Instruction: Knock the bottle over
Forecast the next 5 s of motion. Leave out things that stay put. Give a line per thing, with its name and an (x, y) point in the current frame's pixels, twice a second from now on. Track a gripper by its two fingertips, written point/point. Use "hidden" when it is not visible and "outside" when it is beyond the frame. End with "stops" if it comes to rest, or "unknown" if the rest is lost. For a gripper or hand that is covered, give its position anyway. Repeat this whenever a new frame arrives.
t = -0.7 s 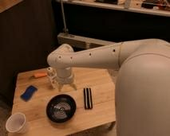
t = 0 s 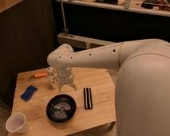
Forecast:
robot's right gripper: (59, 90)/(76, 88) (59, 90)/(76, 88) (59, 90)/(76, 88) (59, 90)/(76, 88) (59, 90)/(76, 88) (57, 81)/(71, 79) (63, 77)/(65, 76) (61, 76)/(62, 76) (48, 75)/(49, 75) (37, 72)/(38, 71) (38, 73)/(40, 73)

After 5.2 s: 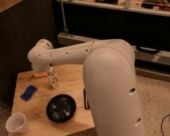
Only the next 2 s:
small white patterned bottle: (53, 78) (53, 78) (55, 77) (59, 74) (62, 68)
robot's right gripper: (39, 72)/(40, 72) (41, 72)/(42, 72) (46, 71)/(47, 71) (55, 70)/(57, 70) (64, 71)/(66, 71)

